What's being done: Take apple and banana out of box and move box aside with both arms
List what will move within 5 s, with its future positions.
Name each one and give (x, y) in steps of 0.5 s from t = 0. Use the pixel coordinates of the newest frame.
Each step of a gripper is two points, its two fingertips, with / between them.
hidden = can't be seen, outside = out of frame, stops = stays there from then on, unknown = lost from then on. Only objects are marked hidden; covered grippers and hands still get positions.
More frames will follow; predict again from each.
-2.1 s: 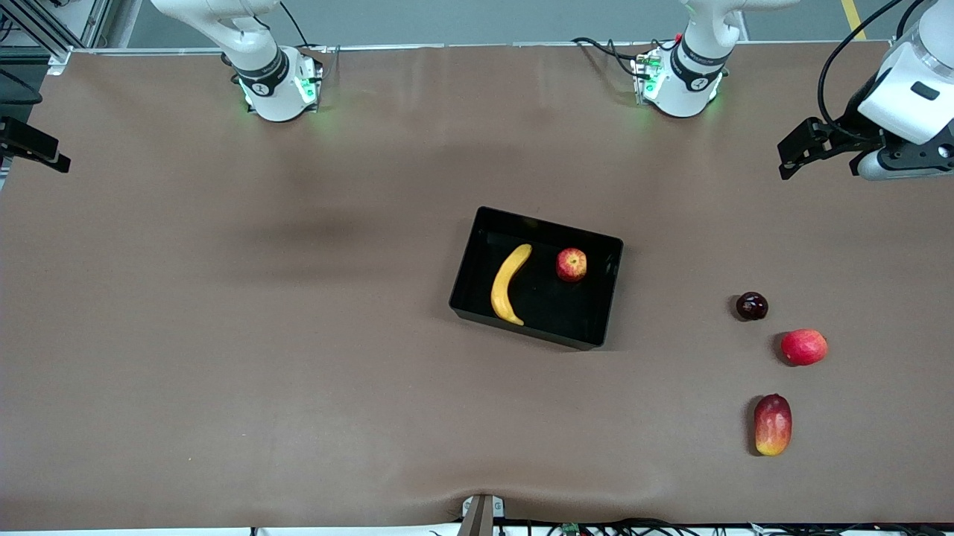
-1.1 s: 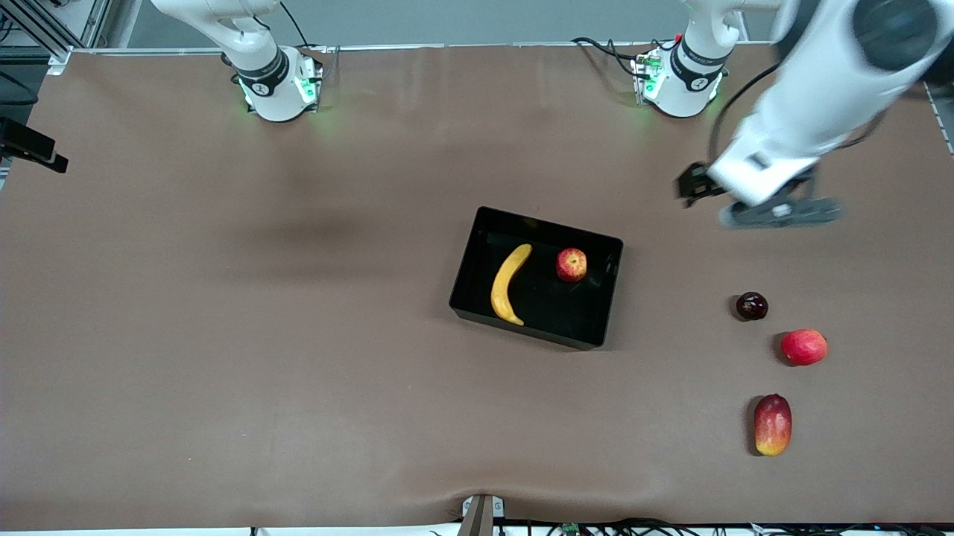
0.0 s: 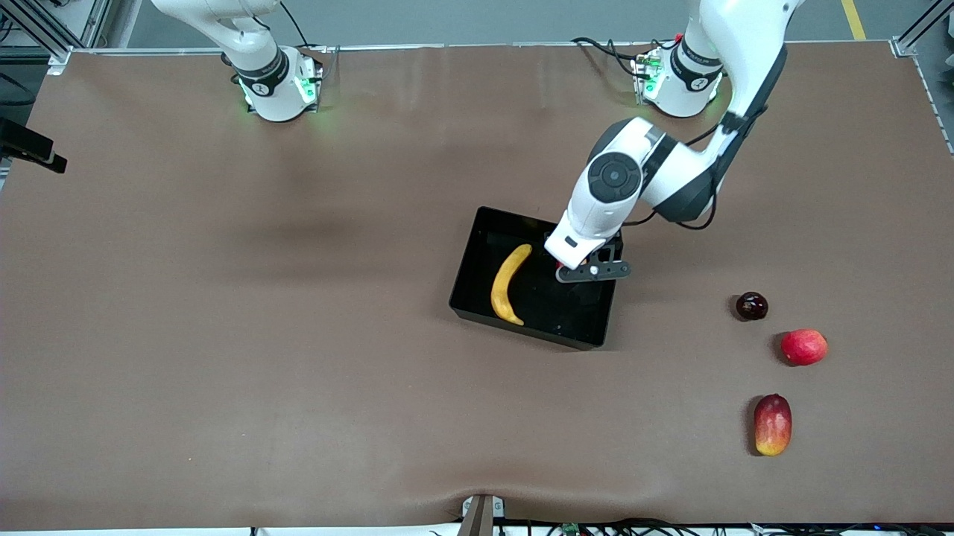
red-yellow apple: (571, 264) hidden hidden hidden (643, 308) (689, 317) (693, 321) (697, 324) stops
robot's left gripper: (554, 254)/(596, 250) (551, 262)/(590, 258) (554, 263)/(581, 261) (556, 281)/(585, 278) (627, 303)/(660, 299) (673, 310)/(704, 307) (675, 317)/(703, 314) (679, 319)/(706, 316) (685, 321)/(712, 317) (688, 328)/(727, 322) (657, 320)/(701, 316)

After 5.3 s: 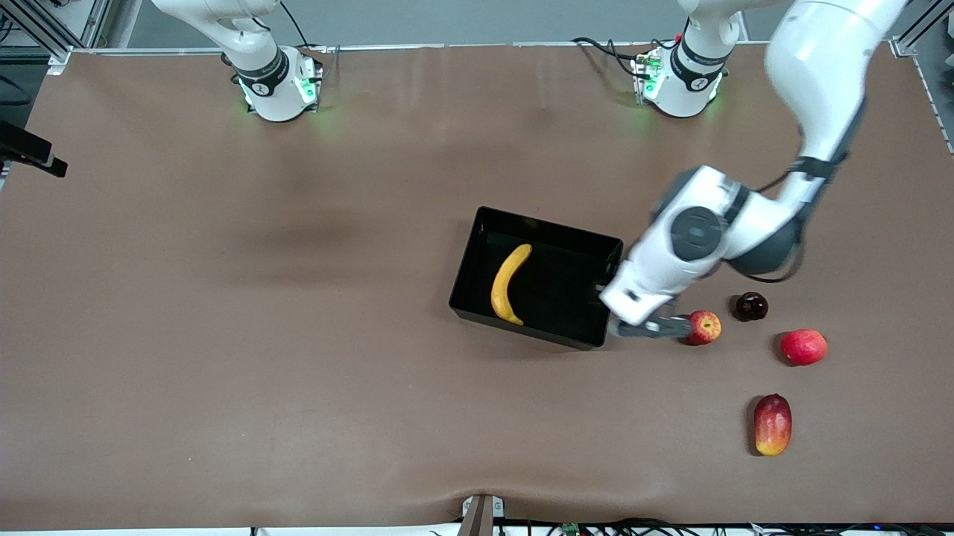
yellow banana: (507, 284) (507, 284) (507, 284) (508, 285) (517, 287) (543, 299) (630, 334) (694, 362) (706, 377) (716, 389) (720, 389)
black box: (537, 277) (537, 277) (537, 277) (537, 277) (537, 277) (537, 277) (537, 277) (537, 277) (537, 277) (531, 278) (501, 284)
robot's left gripper: (600, 303)/(645, 302) (514, 269)/(555, 275) (495, 273)/(533, 279) (492, 274)/(517, 278) (504, 280)/(518, 282) (518, 282)/(534, 284) (609, 315)/(627, 320) (700, 342)/(716, 351) (722, 370)/(734, 383) (709, 372)/(720, 385) (713, 369)/(732, 389)
robot's right gripper: (4, 170)/(63, 171) (21, 182)/(78, 183) (45, 192)/(99, 193) (67, 217)/(120, 217) (121, 245)/(168, 244) (213, 245)/(258, 250) (324, 264)/(368, 274) (394, 270)/(435, 281) (440, 266)/(477, 277) (455, 272)/(463, 275) (441, 277)/(443, 278)

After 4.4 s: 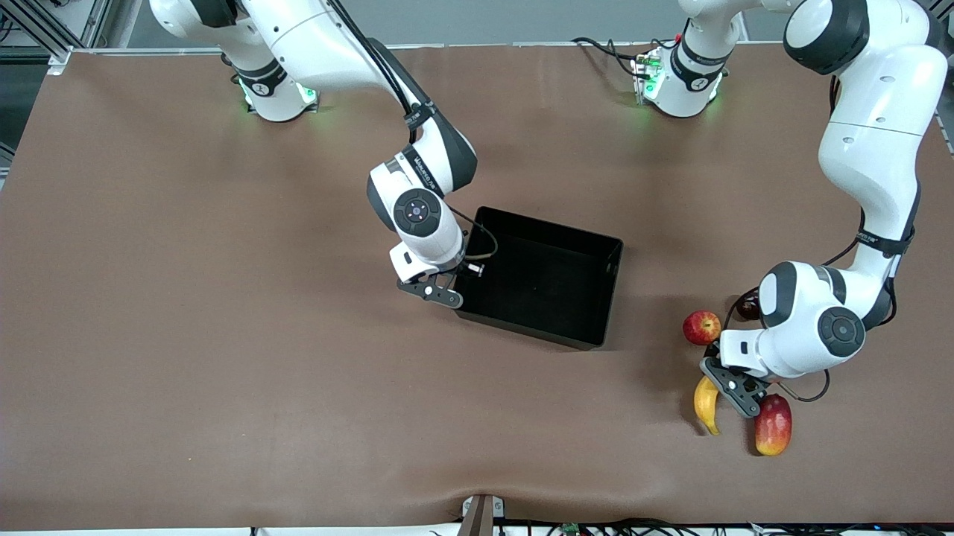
black box: (537, 277) (506, 283) (432, 280) (313, 285) (251, 277) (218, 267) stops
robot's left gripper: (708, 372)/(719, 385) (715, 370)/(729, 386) (717, 366)/(752, 397) (729, 349)/(773, 376) (738, 311)/(790, 326) (749, 274)/(809, 280) (787, 254)/(853, 253) (818, 243)/(887, 239) (821, 199)/(891, 194) (815, 186)/(882, 180) (809, 187)/(875, 182)
robot's right gripper: (452, 272)/(466, 276) (450, 276)/(452, 277) (352, 277)/(354, 278) (226, 283)/(229, 284) (142, 282)/(145, 282) (144, 271)/(146, 272) (138, 265)/(148, 266) (121, 286)/(159, 282) (134, 257)/(183, 253) (95, 208)/(158, 212) (47, 187)/(112, 189)

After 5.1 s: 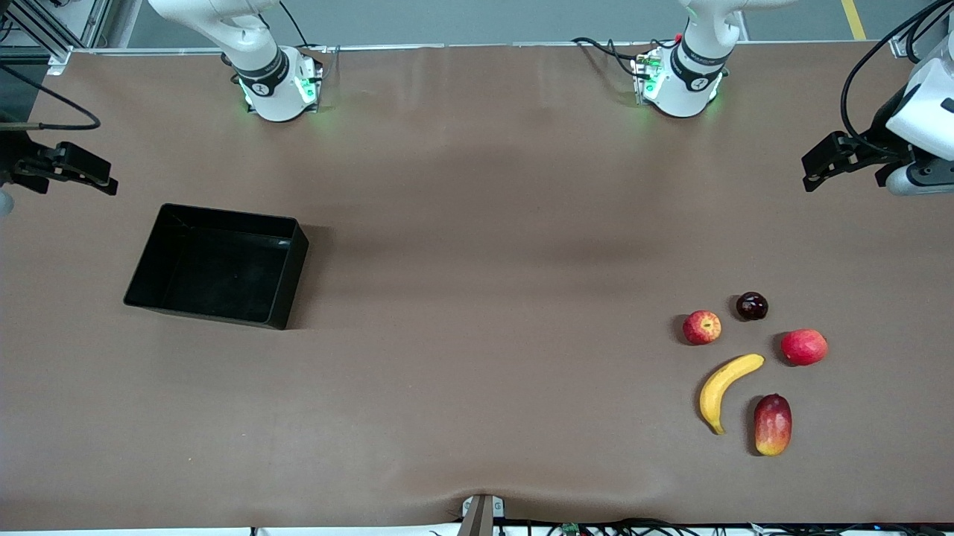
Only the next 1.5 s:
robot's left gripper: (808, 187)/(875, 182) (795, 186)/(861, 183) stops
robot's right gripper: (49, 187)/(113, 189) (65, 173)/(125, 173) stops

